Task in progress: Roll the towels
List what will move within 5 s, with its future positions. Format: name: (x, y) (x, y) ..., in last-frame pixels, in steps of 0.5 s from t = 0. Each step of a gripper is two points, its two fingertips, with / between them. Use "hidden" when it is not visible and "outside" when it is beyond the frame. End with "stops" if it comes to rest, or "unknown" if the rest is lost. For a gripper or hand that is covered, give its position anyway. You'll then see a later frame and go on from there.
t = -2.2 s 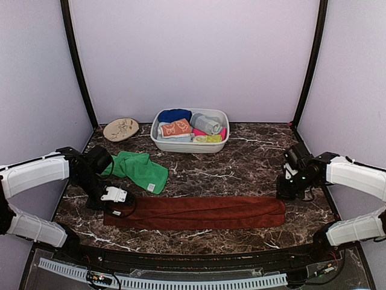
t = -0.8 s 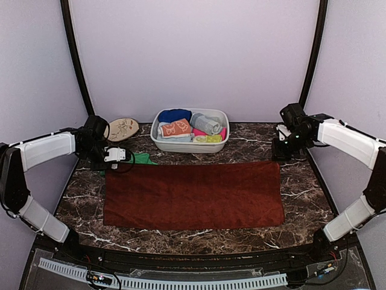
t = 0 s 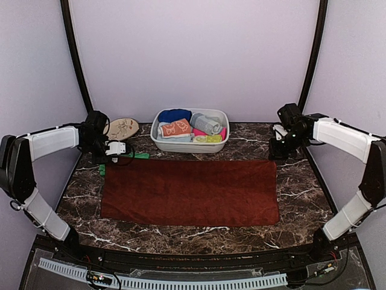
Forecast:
dark red towel: (191, 193) (191, 203) (189, 207) stops
robot's left gripper: (108, 157)/(108, 157) (106, 176)/(106, 176) (104, 184)/(104, 185) (102, 181)/(102, 181) (101, 194)/(101, 194) (100, 199)/(100, 200) (98, 200)/(98, 206) (110, 206)/(108, 214) (110, 210)/(110, 210) (109, 203)/(107, 209) (107, 210)/(106, 213)
robot's right gripper: (270, 158)/(270, 158) (277, 180)/(278, 180) (277, 191)/(277, 191) (278, 193)/(279, 193) (278, 203)/(278, 203) (278, 209)/(278, 209) (275, 212)/(284, 211) (269, 206)/(281, 205) (274, 219)/(281, 218) stops

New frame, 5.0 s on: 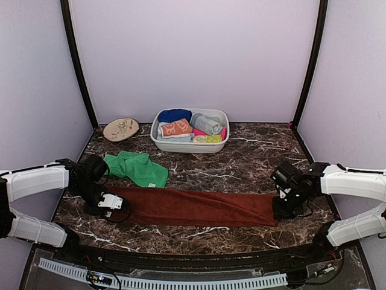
robot's left gripper: (107, 209)/(106, 213) (106, 207)/(106, 207) (102, 208)/(102, 209) (107, 206)/(105, 214) (105, 209)/(105, 209) (103, 205)/(103, 205) (99, 203)/(98, 208) (108, 205)/(106, 212) (107, 205)/(106, 209) (106, 207)/(105, 210) (104, 203)/(104, 203)
robot's right gripper: (275, 217)/(280, 216) (275, 216)/(279, 216) (276, 217)/(279, 217) (276, 217)/(279, 217) (276, 217)/(279, 216) (277, 216)/(279, 216) (277, 217)/(279, 217) (273, 204)/(277, 204) (262, 203)/(266, 203) (261, 204)/(265, 204) (263, 209)/(266, 209)

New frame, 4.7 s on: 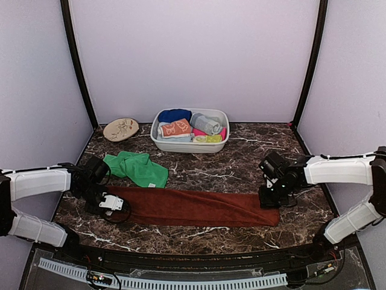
robot's left gripper: (106, 208)/(106, 208) (101, 202)/(101, 202) (97, 207)/(97, 207) (103, 203)/(100, 214) (121, 196)/(120, 203) (119, 196)/(120, 206) (123, 184)/(125, 191) (116, 185)/(119, 193) (117, 186)/(119, 196) (117, 200)/(118, 208) (115, 186)/(117, 198)
robot's right gripper: (261, 205)/(265, 205) (263, 209)/(266, 209) (264, 209)/(267, 209) (265, 202)/(272, 202) (269, 220)/(273, 220) (277, 206)/(281, 206) (255, 201)/(258, 201) (260, 205)/(263, 206) (260, 187)/(284, 189) (266, 209)/(288, 212) (267, 208)/(272, 209)

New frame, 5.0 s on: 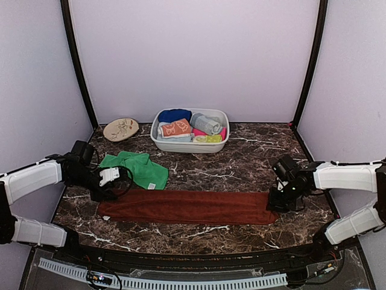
dark red towel: (188, 207) (199, 207) (195, 207) (191, 206) (186, 206) (181, 206) (172, 208) (171, 208) (172, 209) (176, 210) (184, 212)
robot's left gripper: (115, 186)/(117, 198) (112, 173)/(118, 192) (104, 163)/(113, 181) (103, 164)/(112, 180) (102, 165)/(111, 181) (102, 166)/(111, 181) (103, 167)/(112, 182) (104, 171)/(112, 186) (131, 176)/(133, 191) (155, 196)/(154, 207) (136, 196)/(135, 208)
robot's right gripper: (267, 208)/(272, 209) (290, 194)/(290, 195) (276, 176)/(277, 176) (203, 188)/(204, 188) (178, 190)/(178, 190) (159, 196)/(159, 196) (143, 203)/(145, 203) (130, 191)/(140, 193) (182, 185)/(188, 186) (196, 201)/(198, 201) (211, 208)/(212, 208)

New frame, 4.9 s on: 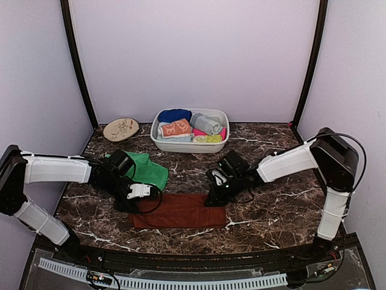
dark red towel: (179, 211) (199, 216) (197, 218) (201, 216) (214, 212) (227, 208) (226, 207) (219, 208) (218, 208) (213, 206) (196, 194)
robot's left gripper: (139, 200)/(139, 212) (138, 182)/(138, 195) (119, 156)/(127, 173) (112, 154)/(120, 170) (116, 157)/(123, 171) stops
robot's right gripper: (207, 206)/(207, 206) (228, 217)/(230, 217) (184, 211)/(186, 211) (175, 214)/(175, 214) (212, 189)/(216, 190) (246, 200)/(251, 201) (260, 225)/(264, 226) (229, 221)/(234, 221) (218, 195)/(223, 195) (206, 203)/(210, 203) (186, 187)/(189, 188)

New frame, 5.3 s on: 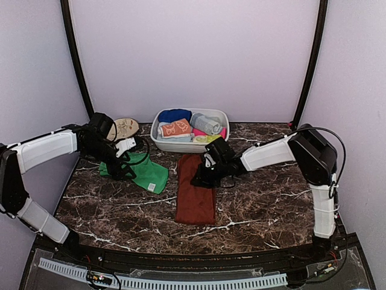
robot's left gripper: (129, 160)/(135, 177) (144, 164)/(147, 183) (155, 159)/(159, 174) (178, 162)/(182, 177) (193, 171)/(197, 186) (192, 172)/(196, 188) (163, 169)/(165, 188) (185, 196)/(179, 217) (186, 204)/(184, 214) (183, 209)/(183, 210) (181, 210)/(181, 210)
robot's right gripper: (192, 183)/(195, 184) (193, 173)/(200, 176) (217, 191)/(239, 178) (216, 214)/(230, 190) (207, 231)/(208, 213) (203, 223)/(204, 219) (203, 220)/(203, 220) (202, 217)/(202, 217) (200, 217)/(200, 217) (202, 215)/(202, 215) (213, 189)/(228, 178)

